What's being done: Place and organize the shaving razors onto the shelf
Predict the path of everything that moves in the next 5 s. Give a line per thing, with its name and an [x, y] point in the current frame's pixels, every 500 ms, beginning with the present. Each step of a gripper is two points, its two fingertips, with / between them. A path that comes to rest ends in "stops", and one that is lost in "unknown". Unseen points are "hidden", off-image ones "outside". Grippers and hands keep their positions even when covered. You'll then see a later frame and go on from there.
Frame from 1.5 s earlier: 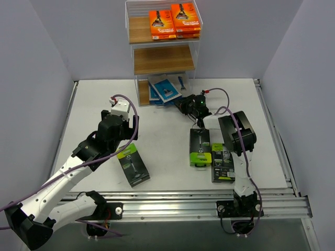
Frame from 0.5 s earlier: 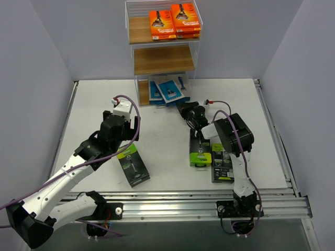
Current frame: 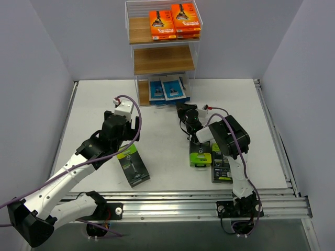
blue razor pack: [173, 89] [175, 87] [177, 86] stops
robot's right gripper: [177, 102]/[177, 103] [180, 99]/[180, 100] [180, 96]/[180, 96] [181, 96]/[181, 98] [182, 94]/[182, 98] [183, 97]/[183, 105] [172, 97]/[173, 107] [165, 96]/[167, 105] [163, 94]/[166, 103] [165, 91]/[167, 100] [166, 95]/[170, 104]

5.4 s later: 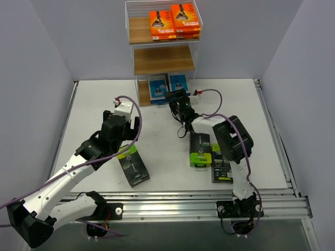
black and green razor box: [200, 147] [200, 147] [200, 147] [200, 147] [200, 147] [191, 147] [167, 147] [152, 146] stops
black and green razor box with barcode: [224, 163] [224, 163] [224, 163] [224, 163] [223, 162] [214, 160] [190, 154] [176, 151] stops
robot's right gripper: [165, 93]/[170, 102] [164, 109]/[175, 113] [194, 129]/[209, 134] [215, 138]/[233, 149] [222, 149]/[237, 163] [213, 145]/[227, 157] [177, 139]/[193, 144] [172, 120]/[187, 122] [165, 155]/[174, 157] [162, 163]/[167, 165] [158, 164]/[162, 167]

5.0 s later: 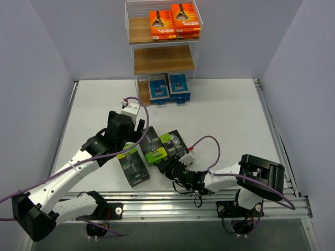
black and green razor box: [152, 146] [152, 146] [152, 146] [152, 146] [152, 146] [152, 146] [152, 146] [151, 145] [150, 144] [150, 140] [152, 135]
robot's right gripper: [158, 164]/[162, 167] [154, 161]/[158, 163] [155, 159]/[160, 163] [164, 162]/[169, 165] [167, 164]/[172, 167] [164, 162]/[168, 164] [161, 163]/[165, 165] [158, 161]/[162, 163] [157, 160]/[159, 162] [158, 155]/[159, 155] [158, 137]/[158, 137]

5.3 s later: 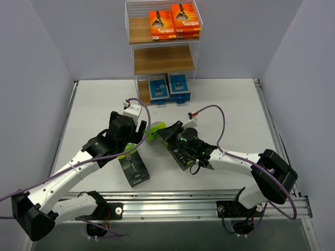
black and green razor box: [154, 132] [160, 128] [173, 107] [173, 96] [174, 88] [172, 95] [171, 102] [172, 106] [172, 109] [172, 112] [173, 115]
robot's left gripper: [120, 125]/[139, 131] [119, 125]/[138, 131] [117, 124]/[136, 130] [135, 127]/[150, 125] [151, 122]/[148, 108] [157, 111]/[150, 96] [164, 114]/[157, 99] [164, 113]/[158, 98] [166, 115]/[161, 100] [168, 127]/[163, 111] [170, 129]/[166, 113]
robot's right gripper: [158, 130]/[158, 131] [161, 121]/[162, 122] [171, 96]/[172, 97] [174, 76]/[175, 77] [172, 75]/[173, 76] [171, 91]/[172, 91] [170, 93]/[171, 94] [169, 102]/[170, 103] [168, 108]/[168, 108] [165, 110]/[166, 110] [166, 114]/[166, 114]

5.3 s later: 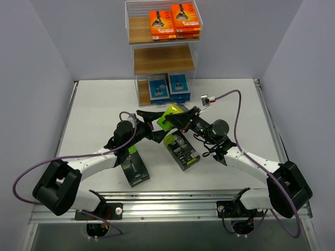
black and green razor box: [173, 117] [176, 122] [179, 128] [182, 134] [181, 141] [182, 147] [183, 150] stops
robot's left gripper: [170, 129]/[166, 113] [170, 131]/[167, 115] [173, 144]/[171, 128] [165, 132]/[167, 120] [159, 132]/[169, 124] [157, 129]/[170, 125] [161, 130]/[173, 127] [165, 129]/[176, 127] [168, 133]/[180, 131] stops
robot's right gripper: [165, 116]/[166, 116] [169, 118]/[169, 118] [178, 135]/[179, 135] [186, 148]/[187, 148] [186, 159]/[186, 160] [189, 166]/[190, 166] [192, 170]/[193, 172] [192, 166]/[198, 173] [189, 163]/[196, 172] [190, 161]/[195, 169] [192, 162]/[196, 167]

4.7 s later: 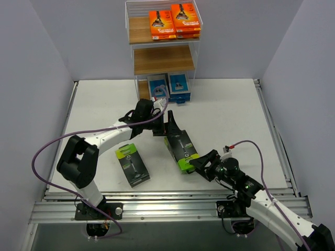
black and green razor box: [183, 151] [183, 150] [183, 149] [184, 151] [184, 152] [184, 152] [185, 151] [182, 151] [180, 145] [177, 127] [175, 93]
robot's left gripper: [170, 135]/[182, 133] [170, 134]/[181, 133] [169, 134]/[181, 133] [170, 136]/[183, 135] [170, 138]/[182, 138] [169, 139]/[182, 138] [169, 139]/[181, 138] [168, 140]/[181, 139] [133, 117]/[148, 114] [112, 110]/[129, 107] [110, 111]/[127, 107]
robot's right gripper: [190, 162]/[195, 169] [192, 162]/[196, 167] [189, 159]/[194, 166] [190, 161]/[196, 169] [189, 165]/[197, 174] [189, 161]/[196, 171] [190, 160]/[194, 167] [194, 157]/[196, 162] [189, 153]/[192, 158] [189, 132]/[192, 137] [186, 92]/[188, 98]

